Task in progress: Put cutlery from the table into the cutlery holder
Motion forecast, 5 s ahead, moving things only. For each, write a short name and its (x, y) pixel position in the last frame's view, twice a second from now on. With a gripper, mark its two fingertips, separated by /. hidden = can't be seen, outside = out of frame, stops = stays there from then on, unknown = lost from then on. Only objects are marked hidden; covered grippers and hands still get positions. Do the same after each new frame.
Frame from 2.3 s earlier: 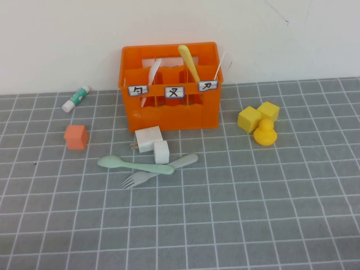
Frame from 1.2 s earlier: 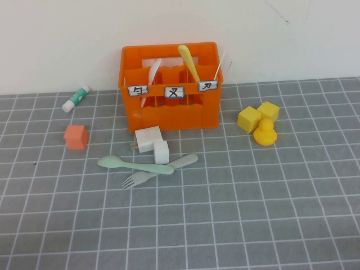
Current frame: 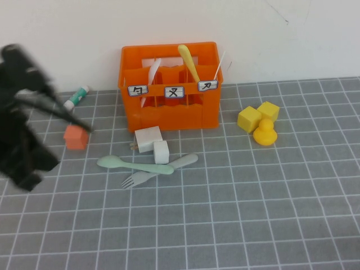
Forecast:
mint green spoon: (135, 165) (135, 165) (135, 165) (139, 162) (142, 158) (143, 157) (143, 162) (138, 190) (136, 205) (136, 203) (136, 201)
gray fork: (160, 170) (160, 170) (160, 170) (164, 173) (168, 176) (170, 177) (171, 179) (176, 191) (182, 200) (187, 205) (192, 210)
white cube: (161, 152) (161, 152) (161, 152) (165, 149) (168, 146) stops
robot's left gripper: (51, 160)/(51, 160) (110, 157)/(111, 171) (136, 165)/(135, 179) (152, 146)/(151, 161) (157, 159)/(156, 173) (159, 156)/(159, 171) (158, 157)/(160, 171) (155, 189)/(156, 198) (153, 189)/(153, 208) (143, 188)/(148, 209) (146, 202)/(147, 208)

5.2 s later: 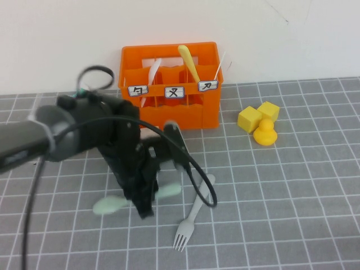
mint green spoon: (136, 200) (130, 90) (115, 35) hidden (149, 91) stops
robot's left gripper: (146, 194)/(148, 200) (130, 79)/(137, 82) (115, 22)/(122, 22) (133, 40)/(143, 41) (133, 19)/(146, 23) (76, 64)/(76, 64) (24, 152)/(24, 152) outside outside outside outside

